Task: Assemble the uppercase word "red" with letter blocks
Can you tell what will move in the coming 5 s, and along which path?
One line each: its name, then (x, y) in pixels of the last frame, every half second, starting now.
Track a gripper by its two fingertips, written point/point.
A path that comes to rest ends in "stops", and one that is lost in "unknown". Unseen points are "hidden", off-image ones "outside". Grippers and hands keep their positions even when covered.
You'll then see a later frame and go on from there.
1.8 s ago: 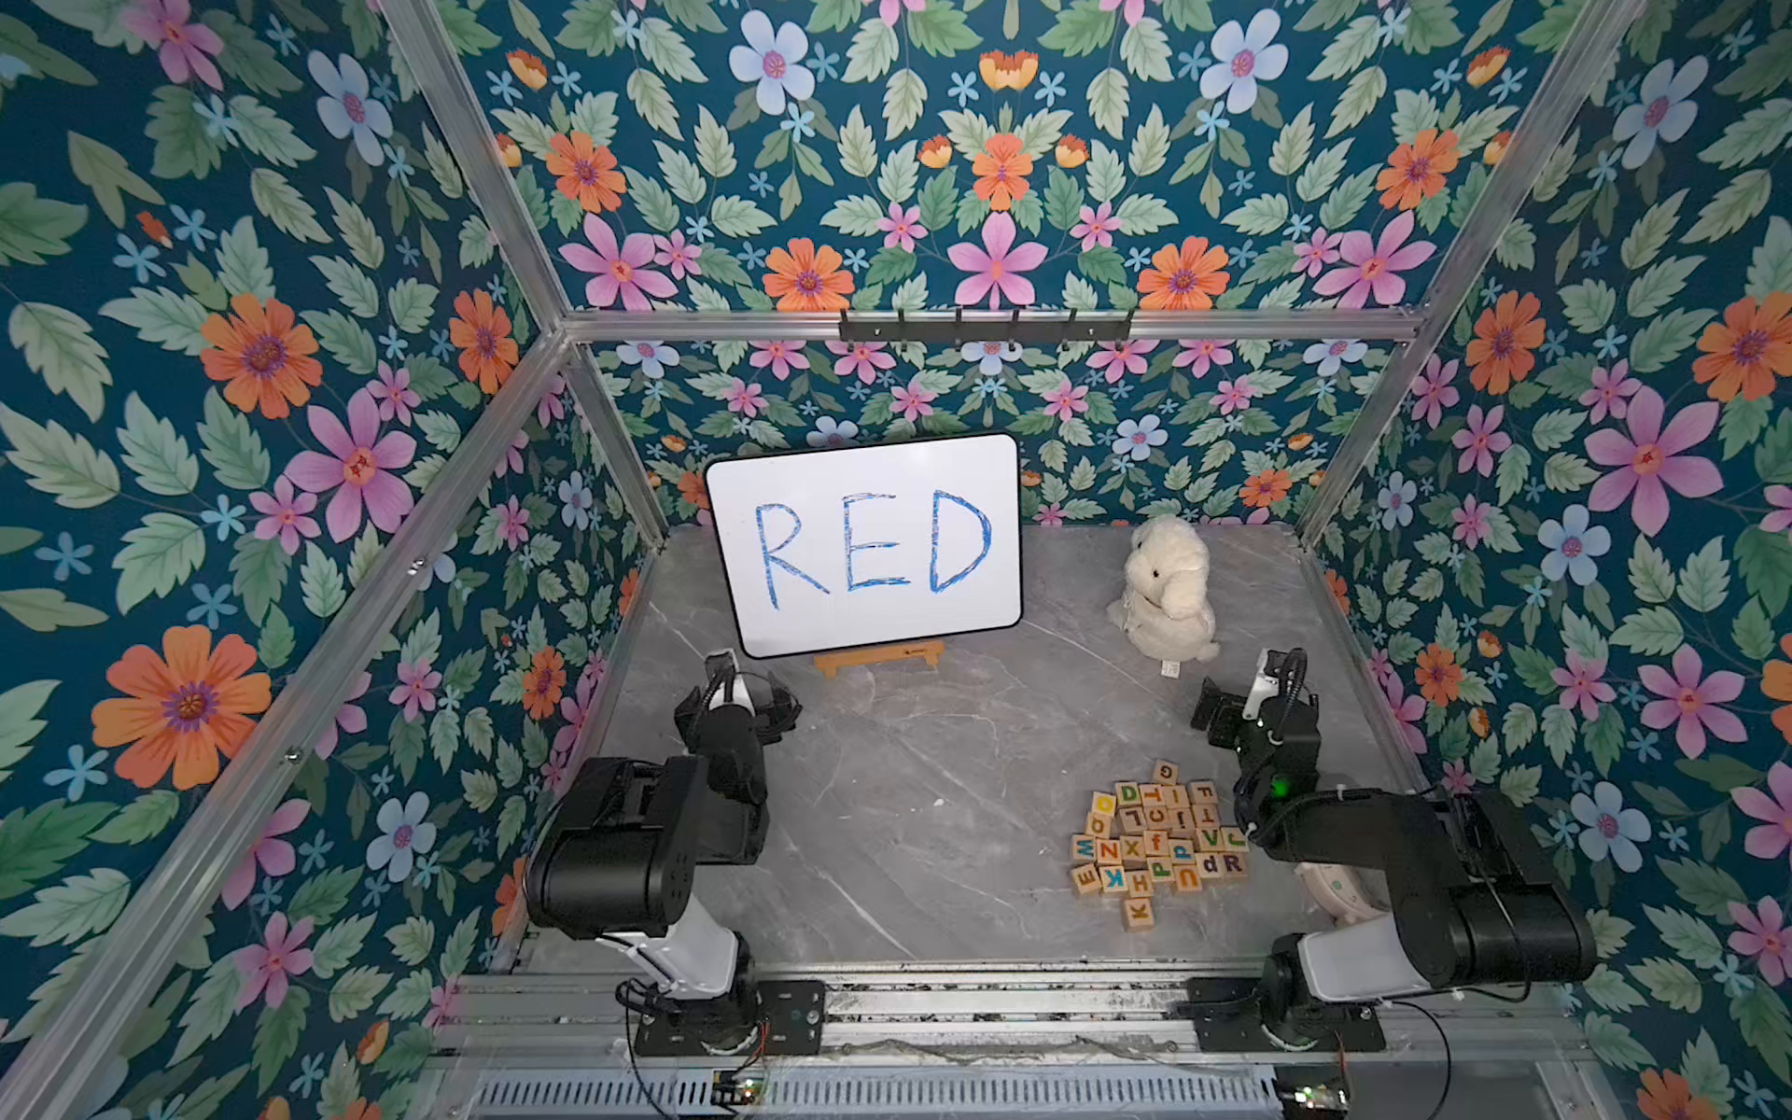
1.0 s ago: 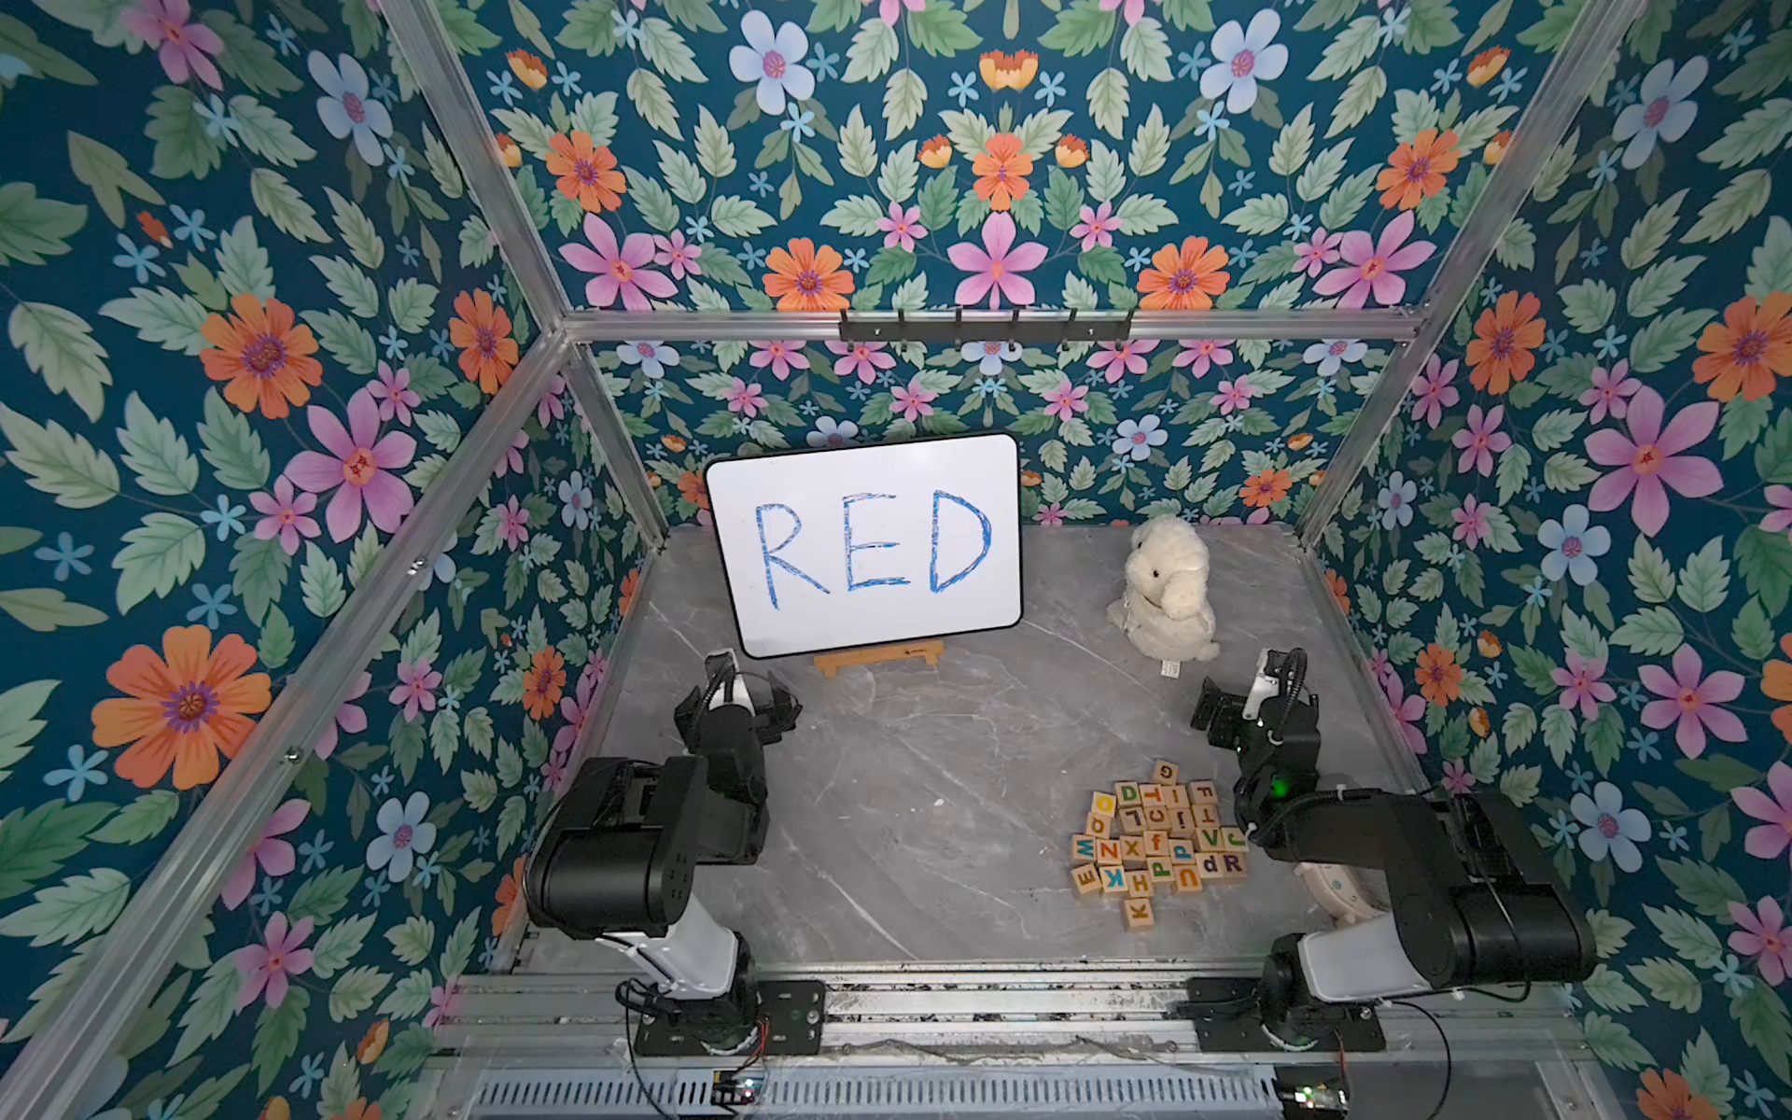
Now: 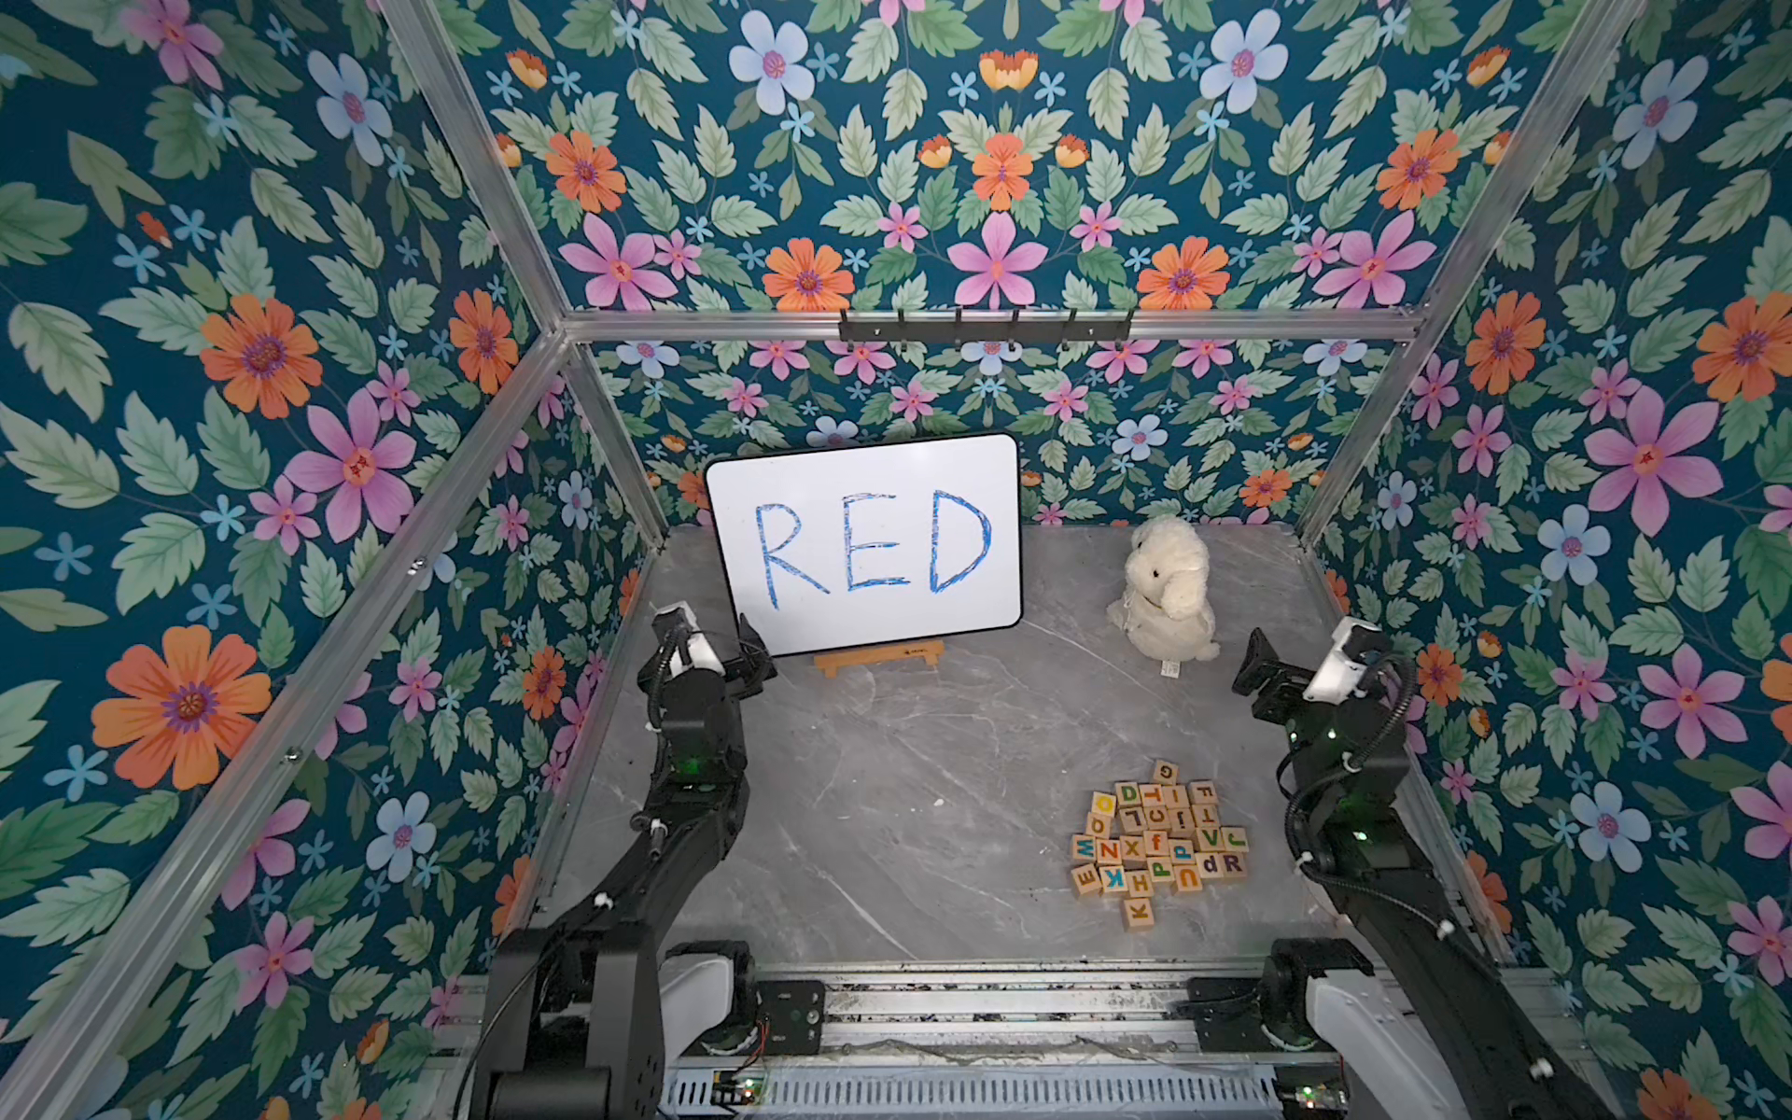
robot's left gripper: (665, 644)/(738, 618) (667, 671)/(722, 629) (733, 648)/(784, 618) (827, 690)/(876, 673) (878, 695)/(928, 687) (890, 701)/(939, 691) (958, 724)/(1008, 724) (992, 734)/(1043, 737) stops
robot's right gripper: (1258, 633)/(1335, 655) (1261, 668)/(1333, 703) (1217, 744)/(1278, 787) (1193, 792)/(1253, 843) (1219, 825)/(1269, 873) (1221, 848)/(1256, 884) stops

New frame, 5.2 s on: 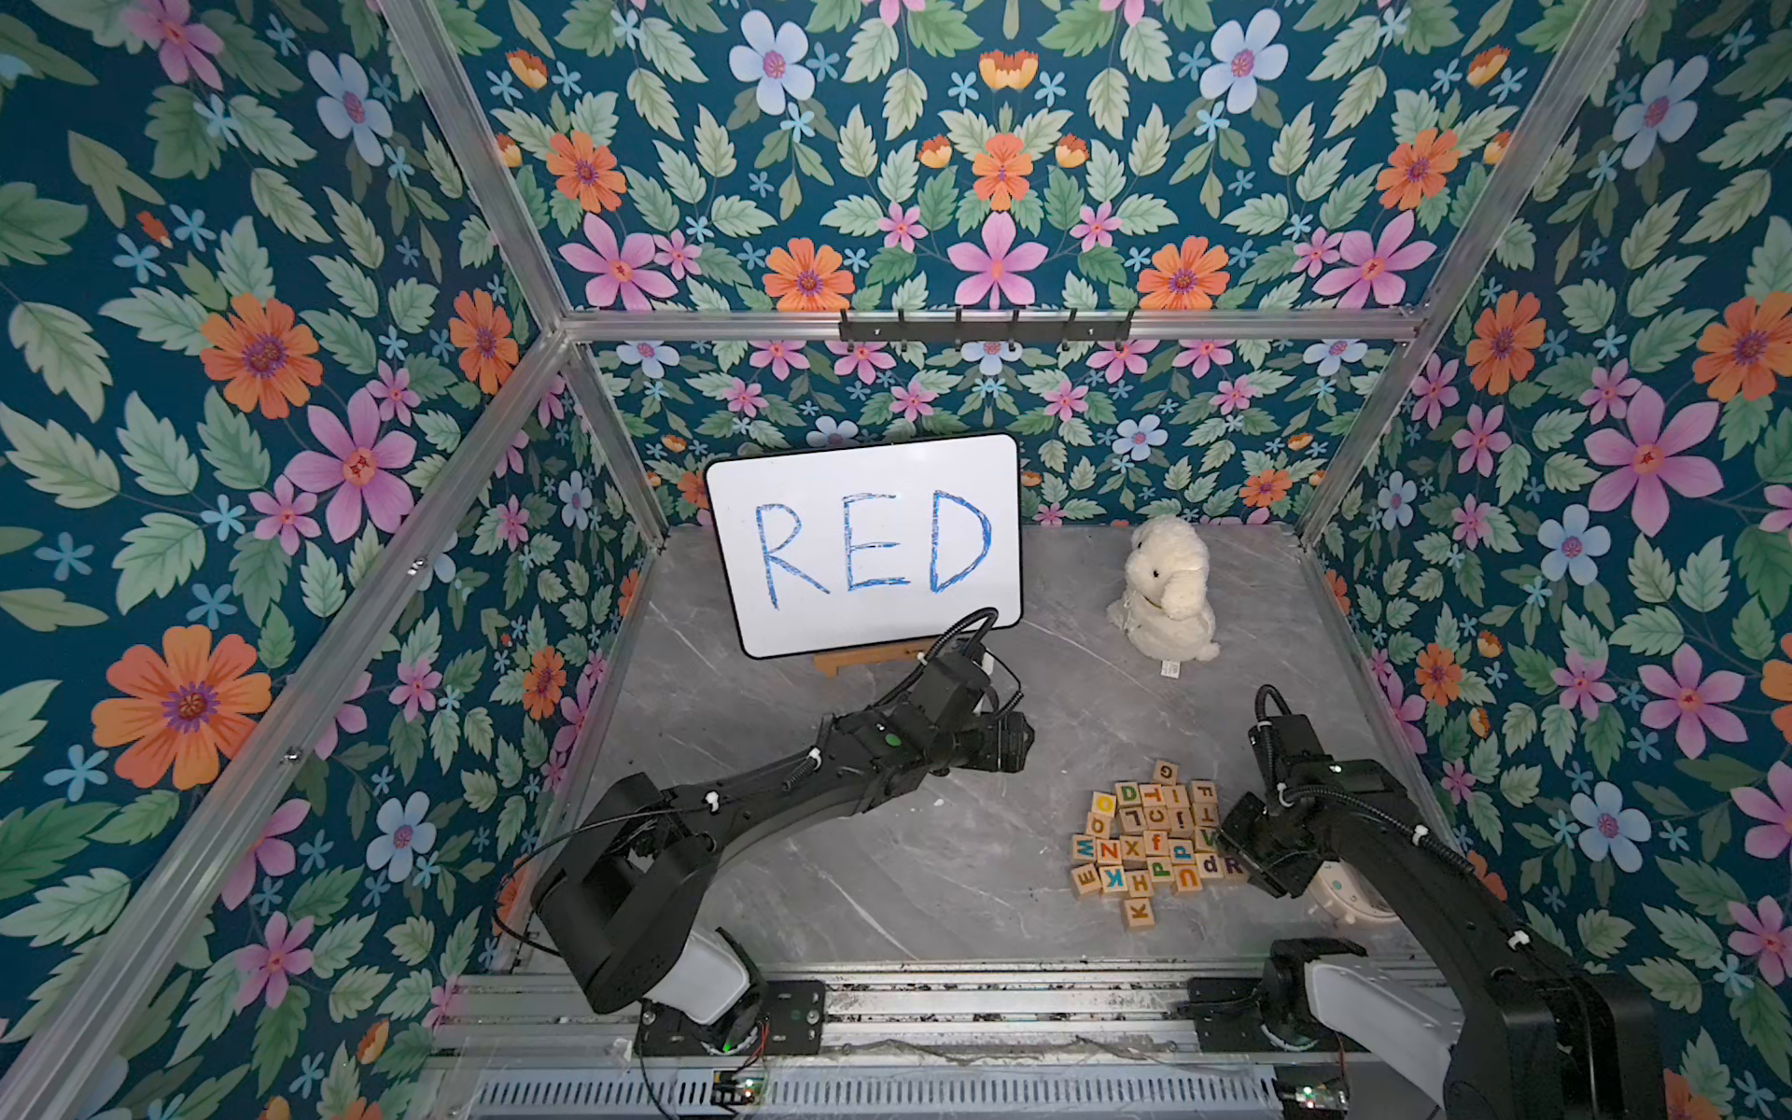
wooden block with purple R: (1232, 865) (1235, 865) (1232, 865) (1229, 862) (1229, 862) (1232, 860) hidden hidden hidden hidden (890, 725)
robot's left gripper: (977, 731)/(1032, 735) (961, 726)/(1018, 729) (962, 725)/(1018, 727) (959, 726)/(1016, 728) (957, 724)/(1014, 725) (951, 714)/(1008, 715) (907, 684)/(972, 685) (782, 674)/(843, 648) (731, 704)/(785, 663) (729, 729)/(779, 685) (728, 737)/(777, 693)
robot's right gripper: (1222, 855)/(1249, 879) (1226, 856)/(1257, 883) (1220, 852)/(1254, 880) (1210, 856)/(1245, 882) (1214, 858)/(1244, 879) (1218, 838)/(1246, 860) (1186, 777)/(1217, 789) (1005, 701)/(1031, 709) (911, 693)/(936, 702) (889, 702)/(912, 712) (878, 706)/(911, 721)

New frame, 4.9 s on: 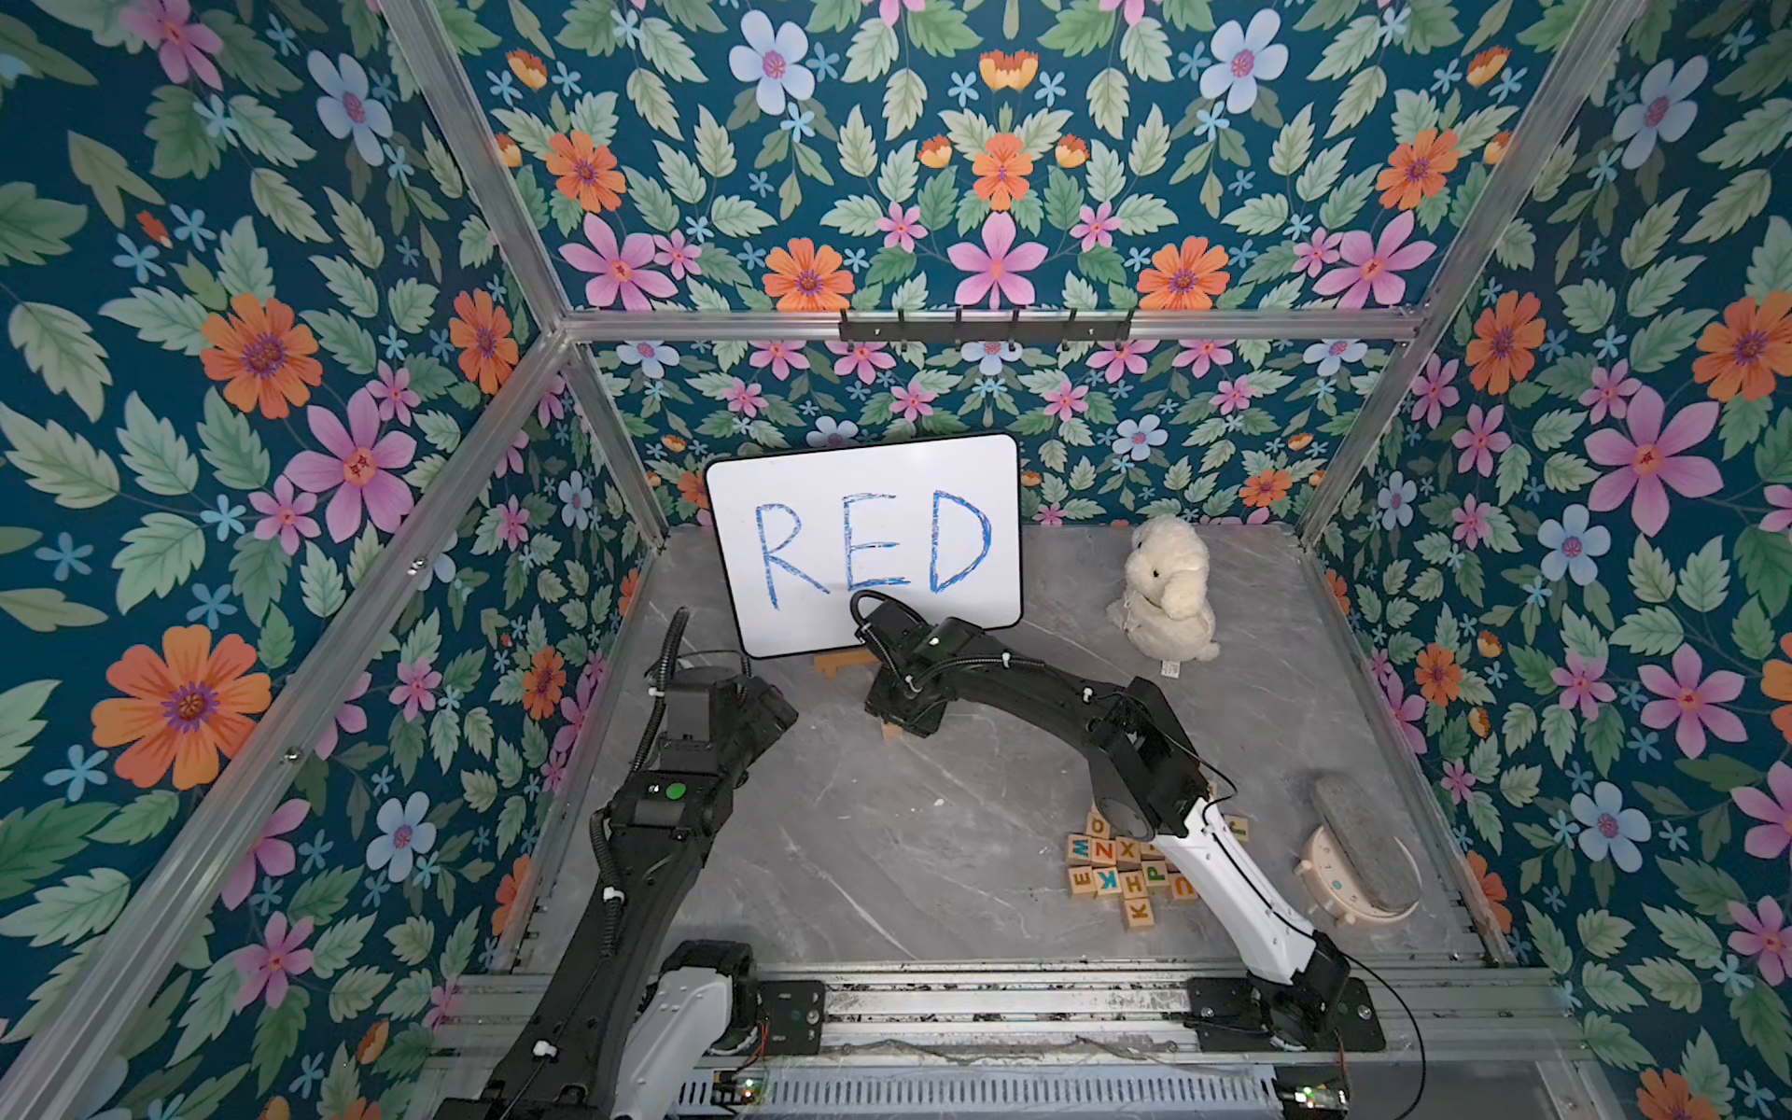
robot's left gripper: (728, 737)/(777, 692) (730, 740)/(777, 696) (734, 716)/(781, 676) (848, 691)/(896, 669) (971, 759)/(1022, 763) (1004, 773)/(1056, 783) (970, 759)/(1026, 766) (979, 743)/(1032, 748) (945, 788)/(1000, 796) (911, 777)/(970, 772) (900, 776)/(959, 767)
robot's right gripper: (880, 707)/(909, 720) (875, 702)/(910, 717) (879, 660)/(921, 671) (1032, 697)/(1107, 701) (1144, 756)/(1213, 770) (1166, 789)/(1231, 809) (1136, 791)/(1194, 809) (1134, 808)/(1191, 825) (1091, 858)/(1127, 849) (1072, 866)/(1099, 857) (1058, 887)/(1084, 875)

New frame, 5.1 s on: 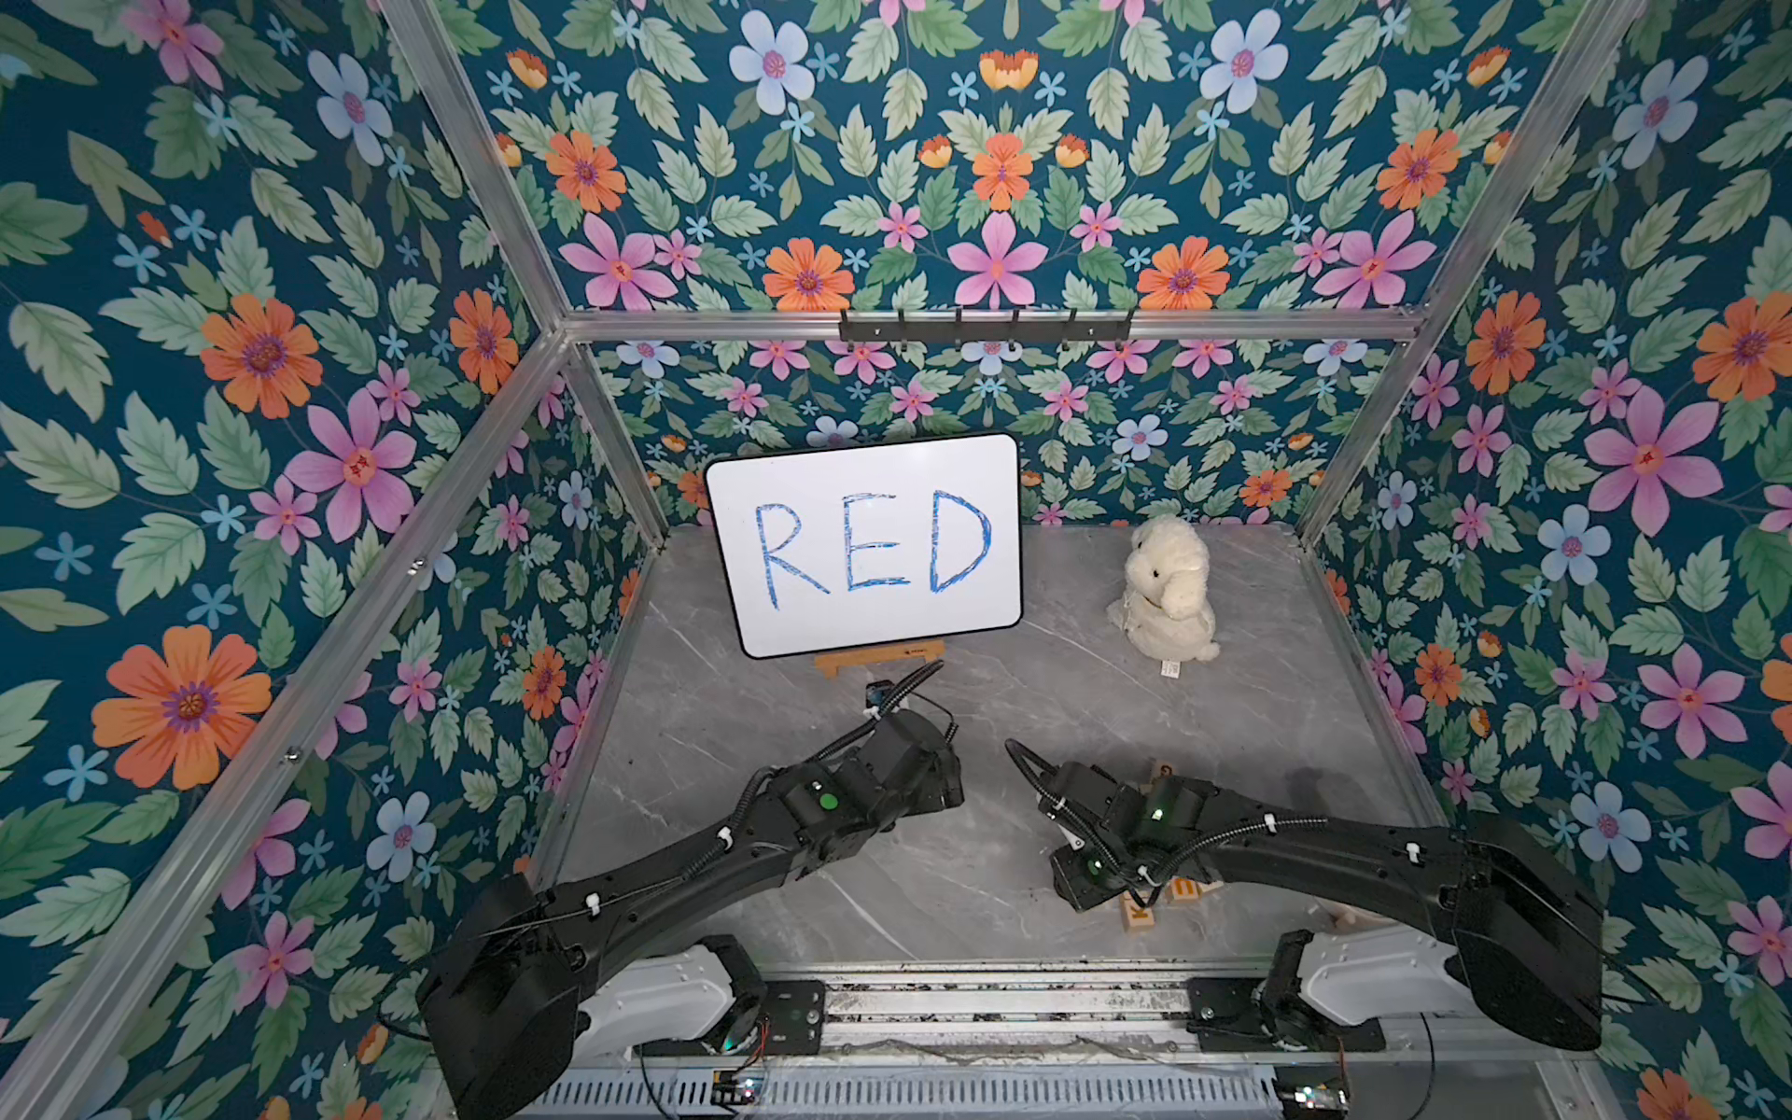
robot's left gripper: (899, 775)/(958, 766) (898, 774)/(956, 764) (899, 774)/(957, 764) (899, 774)/(958, 764) (898, 769)/(957, 759) (882, 746)/(938, 734) (865, 744)/(920, 730) (843, 744)/(901, 725) (788, 737)/(837, 704) (779, 739)/(827, 706) (778, 748)/(825, 713)
robot's right gripper: (1059, 889)/(1085, 877) (1060, 884)/(1089, 870) (1060, 878)/(1090, 865) (1052, 889)/(1083, 875) (1050, 891)/(1076, 879) (1041, 875)/(1060, 867) (1040, 804)/(1061, 803) (1016, 743)/(1035, 754) (956, 709)/(968, 726) (948, 689)/(956, 707) (929, 687)/(938, 707)

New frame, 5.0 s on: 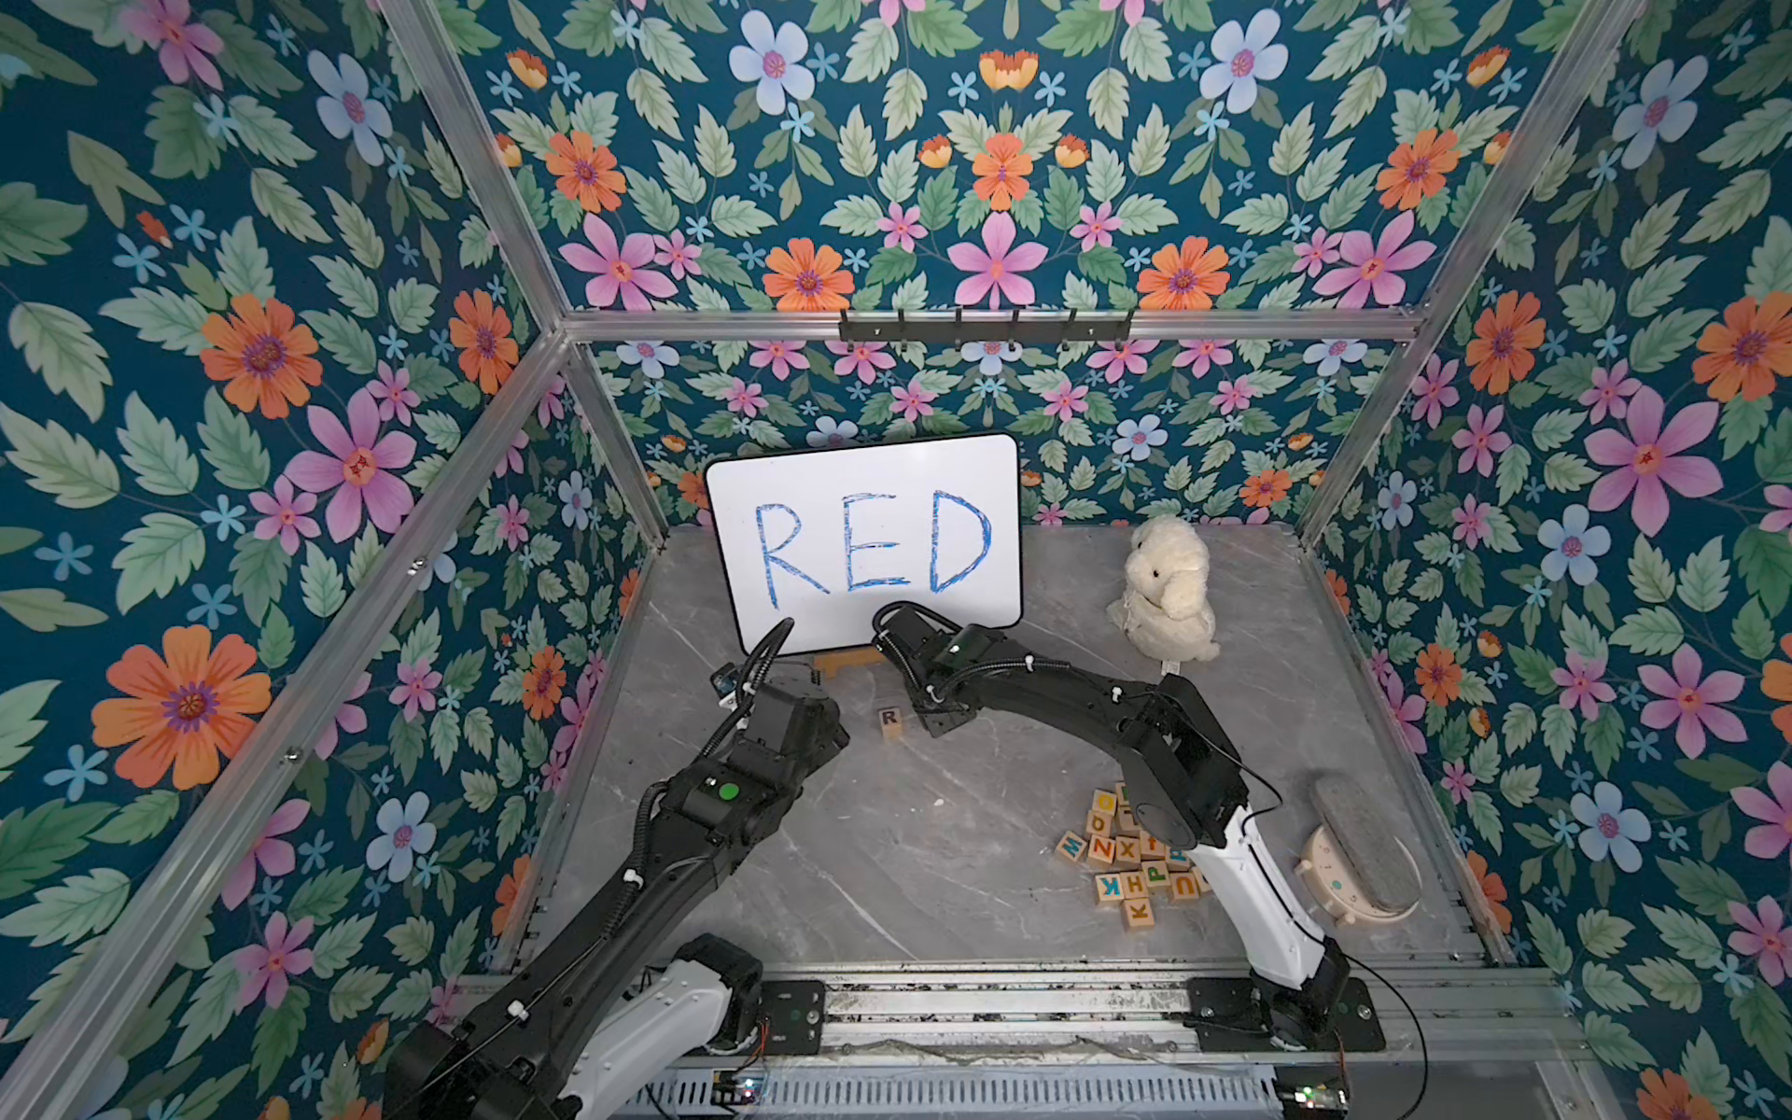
robot's left gripper: (778, 748)/(825, 713) (777, 748)/(825, 713) (770, 743)/(820, 710) (778, 745)/(832, 718) (783, 751)/(835, 723) (784, 752)/(836, 724) (785, 754)/(836, 725) (786, 754)/(837, 726) (787, 754)/(839, 725) (789, 750)/(840, 722) (824, 734)/(870, 709)
robot's right gripper: (929, 687)/(938, 707) (923, 683)/(936, 710) (923, 662)/(955, 677) (902, 680)/(942, 678) (913, 694)/(947, 689) (920, 695)/(945, 692) (918, 703)/(939, 699) (921, 722)/(943, 718) (907, 721)/(932, 716) (905, 704)/(936, 699) (994, 711)/(1030, 708)

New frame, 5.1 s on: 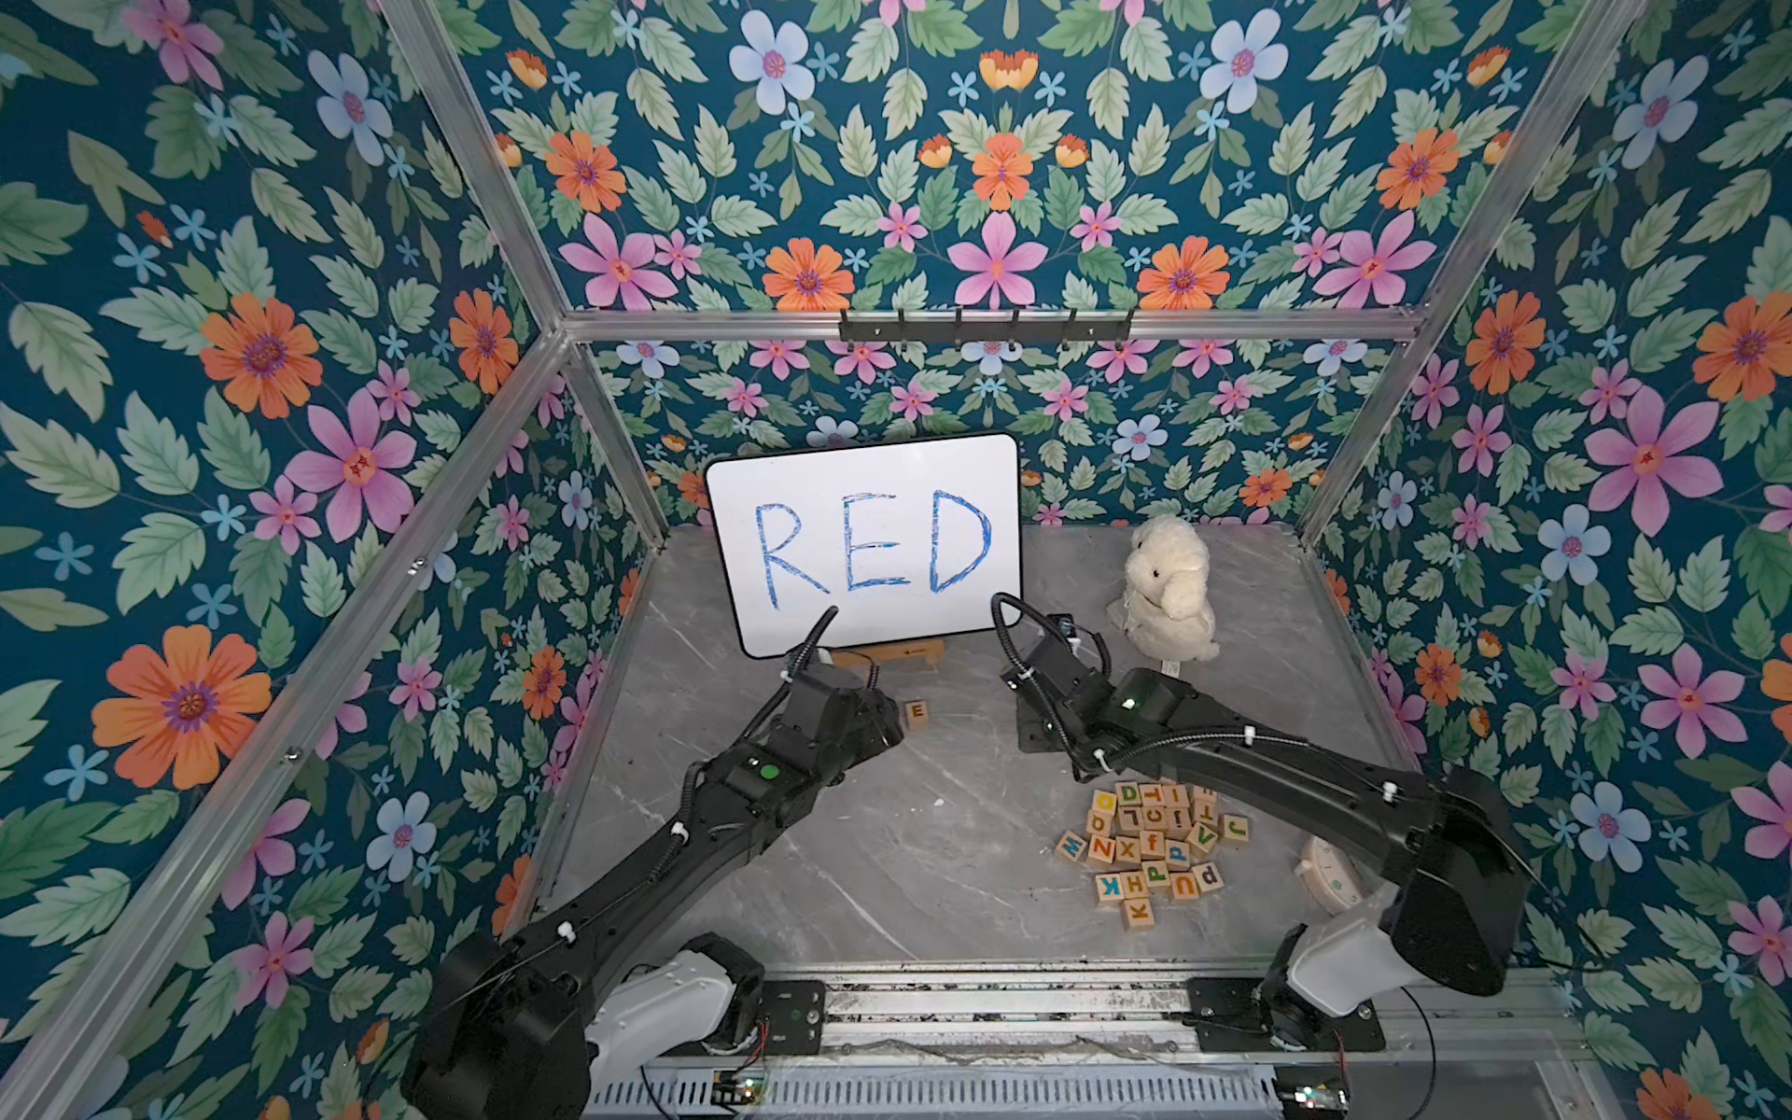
robot's left gripper: (851, 729)/(896, 707) (979, 749)/(1032, 758) (992, 744)/(1045, 756) (988, 719)/(1043, 729) (980, 710)/(1037, 713) (965, 711)/(1022, 712) (958, 717)/(1015, 717) stops
robot's right gripper: (1027, 712)/(1063, 711) (1128, 733)/(1166, 744) (1170, 786)/(1212, 802) (1144, 807)/(1186, 819) (1111, 798)/(1150, 807) (1113, 787)/(1142, 794) (1113, 790)/(1143, 796) (1115, 785)/(1146, 792) (1107, 788)/(1135, 795) stops

